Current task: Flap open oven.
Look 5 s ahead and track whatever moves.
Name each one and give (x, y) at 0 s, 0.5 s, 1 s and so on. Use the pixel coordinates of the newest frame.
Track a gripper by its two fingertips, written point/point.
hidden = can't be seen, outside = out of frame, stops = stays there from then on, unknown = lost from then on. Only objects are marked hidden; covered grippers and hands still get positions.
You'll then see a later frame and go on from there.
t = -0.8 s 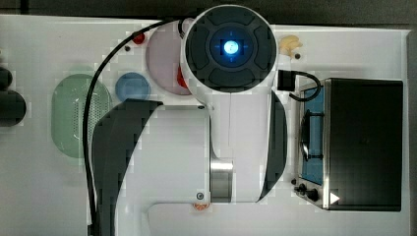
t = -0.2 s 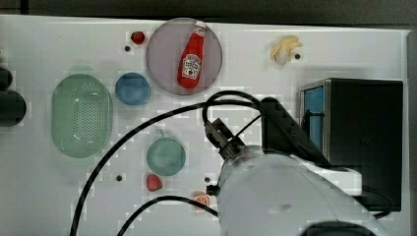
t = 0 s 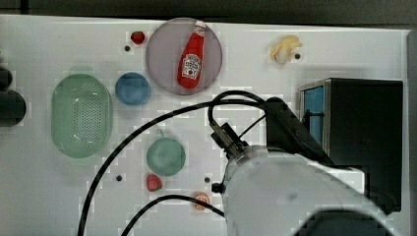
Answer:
blue oven door with black handle: (312, 134) (312, 134) (312, 134) (312, 134) (312, 134) (312, 134) (312, 134) (310, 134) (293, 134) (285, 133) (279, 133)
gripper: (257, 174)/(232, 143) (254, 160)/(244, 147) (303, 167)/(291, 158) (352, 155)/(339, 151) (335, 142)/(323, 140) (323, 141)/(312, 140) (326, 144)/(315, 144) (312, 139)/(301, 140) (282, 134)/(273, 135) (255, 141)/(248, 143) (252, 142)/(246, 143)

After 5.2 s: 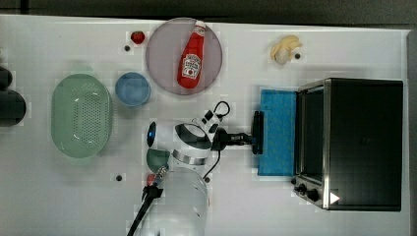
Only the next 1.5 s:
gripper: (252, 141)/(246, 142) (245, 135)/(239, 134) (223, 102)/(216, 93) (251, 120)/(245, 106)

